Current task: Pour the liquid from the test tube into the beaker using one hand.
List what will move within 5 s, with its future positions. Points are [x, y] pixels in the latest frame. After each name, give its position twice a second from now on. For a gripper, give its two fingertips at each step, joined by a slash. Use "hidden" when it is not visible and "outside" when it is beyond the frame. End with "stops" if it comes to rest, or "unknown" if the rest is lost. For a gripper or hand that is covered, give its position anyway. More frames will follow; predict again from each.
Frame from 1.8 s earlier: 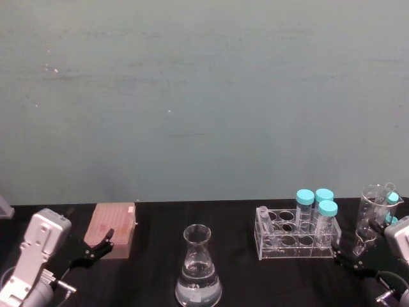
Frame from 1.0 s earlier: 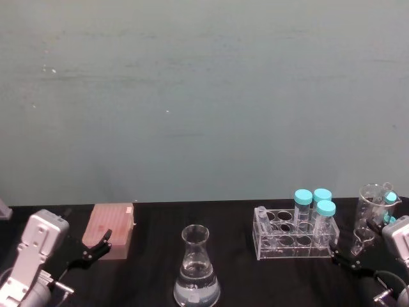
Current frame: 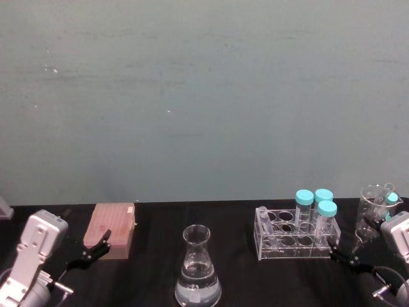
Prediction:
right gripper: [328, 238]/[365, 217] [317, 229]/[353, 206] [299, 225]/[331, 199] [279, 221]/[308, 193] [264, 224]/[292, 197] [256, 229]/[284, 201] [255, 230]/[281, 202] [254, 230]/[280, 202] [252, 230]/[278, 202] [251, 231]/[276, 203] [252, 227]/[275, 201]

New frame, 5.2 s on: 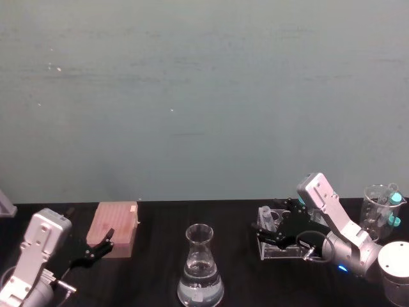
clear uncapped test tube: [271, 227] [271, 227] [272, 225] [271, 224] [272, 217] [274, 202] [269, 192] [256, 189] [245, 193] [233, 198] [224, 202]
right gripper: [252, 225]/[274, 200] [259, 220]/[270, 207] [261, 217]/[272, 210] [260, 216]/[271, 209] [260, 208]/[272, 202] [261, 193]/[273, 187] [255, 183]/[267, 176] [242, 180]/[253, 171] [230, 187]/[239, 177] [217, 194]/[224, 183] [207, 200]/[212, 188]

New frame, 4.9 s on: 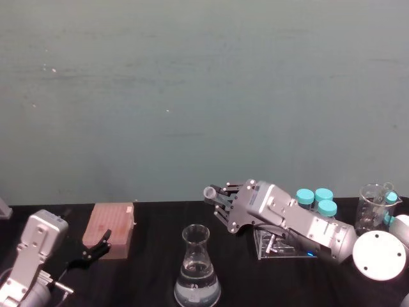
right gripper: [207, 200]/[213, 187] [209, 202]/[211, 189] [210, 204]/[209, 191] [212, 206]/[208, 192] [215, 208]/[210, 194] [217, 213]/[210, 201] [217, 216]/[211, 204] [216, 216]/[210, 204] [214, 217]/[208, 205] stops

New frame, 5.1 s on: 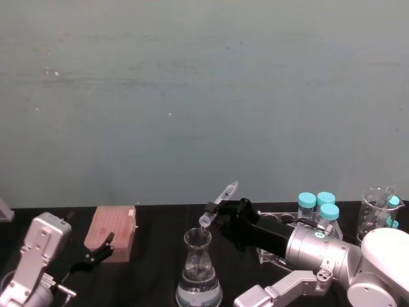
clear uncapped test tube: [218, 203] [219, 201] [219, 197] [223, 192] [240, 185] [268, 177] [279, 177] [275, 187] [273, 197] [274, 206] [271, 209]
right gripper: [213, 217]/[206, 207] [214, 215]/[207, 205] [215, 212]/[207, 202] [218, 207]/[210, 195] [230, 193]/[228, 180] [253, 173]/[261, 161] [265, 168]/[277, 161] [264, 178]/[277, 172] [264, 188]/[277, 183] [265, 196]/[277, 191] [262, 199]/[275, 194]

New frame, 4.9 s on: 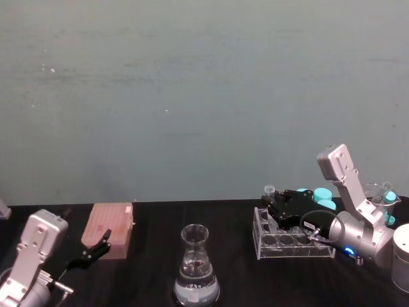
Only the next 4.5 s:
clear uncapped test tube: [272, 209] [269, 210] [270, 211] [270, 223] [270, 227] stops
right gripper: [263, 198]/[275, 194] [259, 200]/[272, 195] [260, 202]/[273, 197] [259, 205]/[271, 193] [254, 209]/[275, 189] [251, 210]/[277, 188] stops

